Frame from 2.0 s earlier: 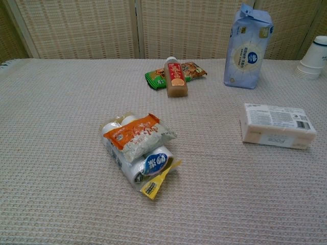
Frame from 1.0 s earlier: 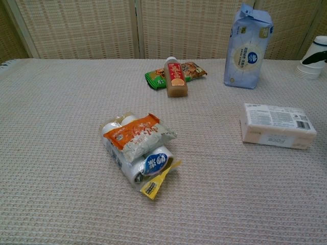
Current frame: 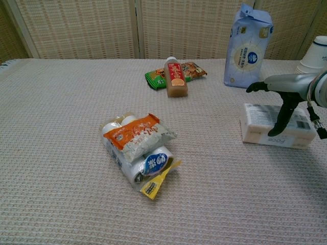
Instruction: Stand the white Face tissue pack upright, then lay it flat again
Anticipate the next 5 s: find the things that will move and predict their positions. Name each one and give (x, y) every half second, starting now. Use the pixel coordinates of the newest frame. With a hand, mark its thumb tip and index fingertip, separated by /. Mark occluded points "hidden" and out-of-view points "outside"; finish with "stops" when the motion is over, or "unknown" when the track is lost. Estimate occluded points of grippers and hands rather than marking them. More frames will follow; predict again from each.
white and peach Face tissue pack: (277, 126) (277, 126) (280, 128) (269, 99) (280, 78) (271, 106) (274, 113) (291, 118) (295, 120) stops
five-fingered robot hand: (269, 135)/(247, 91) (271, 141)/(250, 102) (268, 137)/(254, 106) (261, 104)/(256, 73) (285, 74)/(288, 49) (276, 106)/(271, 75) (277, 116)/(271, 83) (299, 122)/(292, 86) (303, 131)/(289, 88) (311, 123)/(290, 81) (324, 108)/(302, 58)

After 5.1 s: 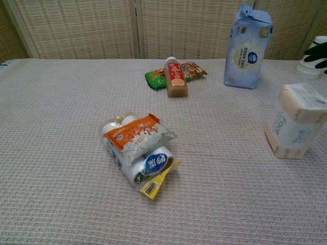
white and peach Face tissue pack: (296, 121) (296, 121) (296, 121) (296, 121) (296, 121) (297, 121) (297, 117) (285, 91) (265, 74) (257, 95) (256, 108)
five-fingered robot hand: (326, 105)/(305, 53) (326, 101)/(300, 54) (325, 111)/(285, 67) (321, 117)/(277, 74) (320, 117)/(280, 78) (320, 116)/(284, 84) (317, 111)/(287, 83) (307, 87)/(287, 58) (293, 75)/(283, 46) (284, 99)/(273, 71) (283, 112)/(270, 83)

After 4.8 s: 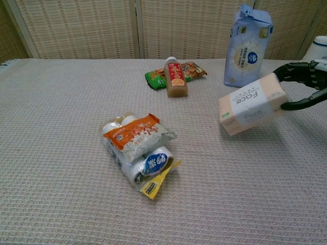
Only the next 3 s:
white and peach Face tissue pack: (254, 104) (259, 115) (268, 129) (277, 131) stops
five-fingered robot hand: (282, 107)/(270, 78) (286, 120)/(271, 92) (296, 137)/(277, 107) (311, 138)/(285, 108) (326, 135)/(296, 93) outside outside

